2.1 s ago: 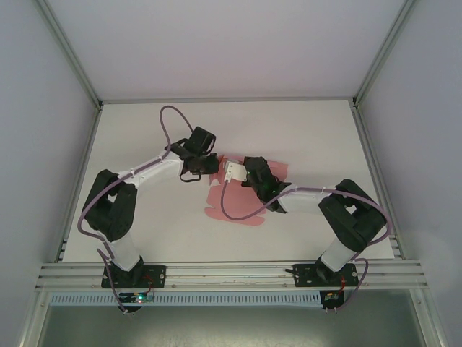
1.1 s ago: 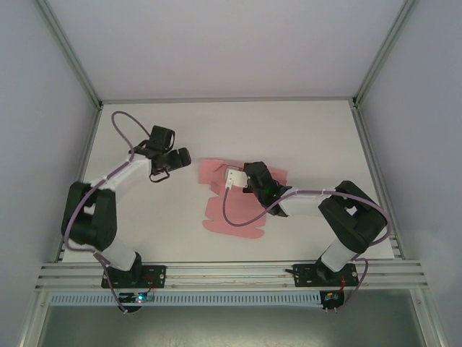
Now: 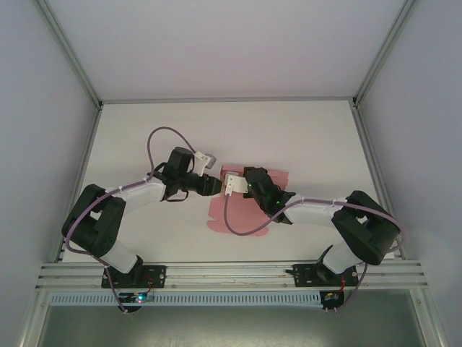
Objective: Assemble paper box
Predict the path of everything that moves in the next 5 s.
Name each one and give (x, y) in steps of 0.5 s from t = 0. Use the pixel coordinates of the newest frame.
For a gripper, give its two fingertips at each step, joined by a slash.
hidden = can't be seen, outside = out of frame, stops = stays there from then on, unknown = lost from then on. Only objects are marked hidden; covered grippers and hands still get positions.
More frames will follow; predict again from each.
pink paper box: (245, 199) (244, 200) (242, 202) (241, 204) (238, 204) (235, 202) (232, 200) (234, 194) (243, 189) (248, 187) (243, 177)
robot's left gripper: (218, 183)/(225, 186) (223, 181)/(229, 184) (220, 185)/(226, 189) (215, 190)/(222, 194) (218, 190)/(226, 195) (224, 183)/(231, 188) (225, 176)/(228, 177) (227, 171)/(229, 172) (233, 169)/(234, 169) (240, 162)/(240, 163) (243, 152)/(244, 153)
robot's right gripper: (244, 169)/(244, 169) (245, 171)/(245, 171) (242, 175)/(242, 175) (240, 182)/(240, 182) (241, 185)/(241, 185) (240, 184)/(240, 184) (239, 182)/(239, 181) (238, 179)/(239, 178) (244, 159)/(269, 139) (264, 154)/(286, 150) (253, 154)/(275, 145)

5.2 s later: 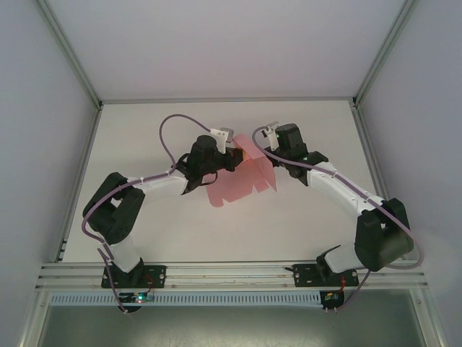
pink paper box: (242, 173) (241, 185) (238, 190) (233, 190) (233, 189) (236, 184) (237, 174) (238, 171) (238, 174) (238, 177) (239, 178)
robot's left gripper: (244, 152)/(245, 152) (239, 171)/(240, 172) (225, 165)/(226, 166) (220, 165)/(221, 165) (223, 168)/(224, 169) (224, 166)/(225, 166) (217, 156)/(218, 156) (218, 156)/(219, 156) (219, 156)/(220, 156) (221, 160)/(222, 160) (227, 161)/(227, 161)
robot's right gripper: (255, 153)/(276, 143) (264, 158)/(289, 150) (285, 156)/(313, 145) (262, 178)/(282, 161) (253, 182)/(272, 163) (254, 157)/(282, 146) (290, 160)/(322, 154) (275, 174)/(301, 167) (276, 175)/(303, 165) (274, 173)/(301, 163) (263, 165)/(289, 155)

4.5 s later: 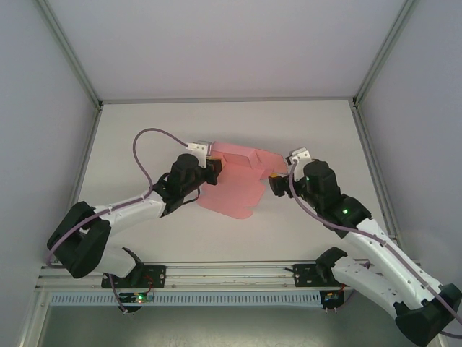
pink paper box: (238, 177) (239, 178) (238, 177) (235, 174) (231, 180) (228, 183) (225, 185) (223, 187) (220, 187) (222, 186) (225, 184)
robot's left gripper: (221, 160)/(222, 160) (227, 161)/(227, 161) (226, 161)/(227, 161) (216, 158)/(217, 158) (213, 164)/(214, 165) (213, 166)/(214, 166) stops
robot's right gripper: (274, 173)/(301, 162) (263, 165)/(289, 155) (263, 161)/(291, 151) (286, 162)/(317, 153) (300, 151)/(330, 149) (272, 163)/(292, 155) (253, 176)/(264, 167) (241, 178)/(252, 168) (237, 180)/(249, 168) (236, 185)/(249, 170) (240, 175)/(250, 166)

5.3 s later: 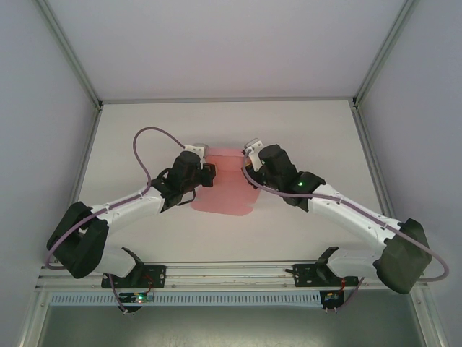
pink paper box: (227, 182) (232, 173) (237, 170) (238, 170) (237, 171) (237, 172) (238, 173) (239, 173) (246, 168) (255, 163) (269, 158)
robot's left gripper: (214, 167)/(215, 167) (217, 160)/(218, 160) (217, 163)/(218, 163) (223, 163)/(224, 163) (219, 163)/(220, 163) (217, 166)/(218, 166) (220, 163)/(221, 163) (223, 163)/(224, 163) (223, 163)/(224, 163) (230, 163)/(231, 163) (239, 162)/(240, 162)
robot's right gripper: (246, 165)/(250, 162) (257, 148)/(259, 147) (263, 147)/(263, 147) (266, 143)/(266, 143) (253, 152)/(276, 143) (280, 147)/(302, 142) (264, 164)/(277, 156) (260, 162)/(268, 156) (264, 150)/(267, 149) (272, 143)/(273, 142) (285, 136)/(285, 136)

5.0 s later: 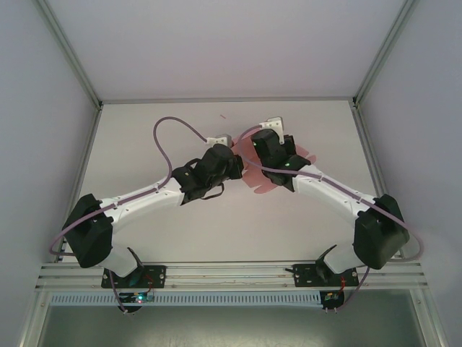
pink paper box: (269, 158) (267, 162) (267, 162) (266, 165) (262, 172) (259, 175) (260, 173) (263, 169) (264, 167) (266, 169) (258, 174)
robot's left gripper: (239, 162)/(240, 161) (241, 165)/(241, 165) (241, 166)/(241, 166) (242, 168)/(243, 168) (235, 170)/(236, 170) (230, 170)/(231, 170) (233, 170)/(234, 170) (236, 167)/(237, 167) (238, 165)/(239, 165) (237, 166)/(238, 166) (232, 169)/(233, 169)
robot's right gripper: (285, 136)/(285, 136) (281, 142)/(282, 142) (279, 141)/(287, 139) (275, 137)/(280, 135) (272, 147)/(279, 144) (268, 155)/(273, 153) (270, 152)/(277, 149) (279, 146)/(280, 146) (281, 143)/(283, 143) (277, 146)/(288, 143) (271, 148)/(283, 143)

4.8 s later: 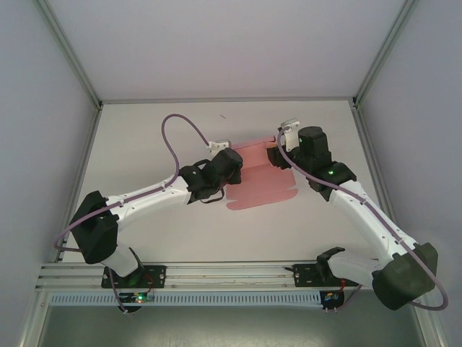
pink paper box: (258, 173) (257, 176) (257, 176) (260, 173) (266, 166) (282, 156) (292, 154) (266, 156) (258, 160) (257, 163) (259, 165)
robot's left gripper: (233, 167)/(234, 167) (231, 169)/(232, 169) (229, 171)/(230, 171) (232, 171)/(233, 171) (238, 167)/(239, 167) (242, 163)/(243, 163) (236, 167)/(236, 167) (197, 169)/(208, 165) (203, 162)/(210, 160) (221, 159)/(227, 158) (224, 157)/(232, 156)
robot's right gripper: (271, 146)/(285, 141) (267, 156)/(276, 152) (265, 157)/(273, 153) (273, 151)/(274, 150) (281, 140)/(281, 140) (290, 136)/(290, 136) (316, 135)/(316, 135) (283, 139)/(283, 139) (267, 144)/(267, 144) (265, 146)/(265, 146) (271, 144)/(271, 143)

